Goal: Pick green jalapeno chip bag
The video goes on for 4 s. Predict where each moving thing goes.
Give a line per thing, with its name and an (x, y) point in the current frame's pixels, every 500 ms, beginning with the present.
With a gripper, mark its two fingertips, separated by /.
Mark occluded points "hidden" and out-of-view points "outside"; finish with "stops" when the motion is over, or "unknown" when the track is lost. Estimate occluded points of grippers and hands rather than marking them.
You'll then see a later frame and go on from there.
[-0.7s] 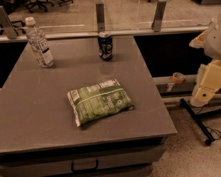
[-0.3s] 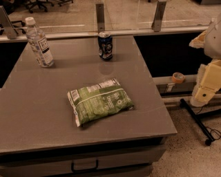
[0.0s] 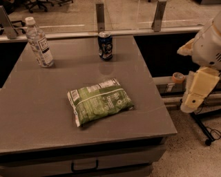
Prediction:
green jalapeno chip bag: (99, 102) (99, 102) (99, 102) (99, 102) (99, 103) (93, 107) (95, 104) (99, 98) (101, 87)
robot gripper with yellow fingers: (186, 110)/(179, 52) (165, 122)/(153, 67) (148, 125)/(136, 75) (133, 124)/(124, 79) (118, 122)/(112, 82) (111, 115)/(107, 95) (112, 104)/(111, 93) (117, 93)/(116, 85) (122, 84)/(120, 76)

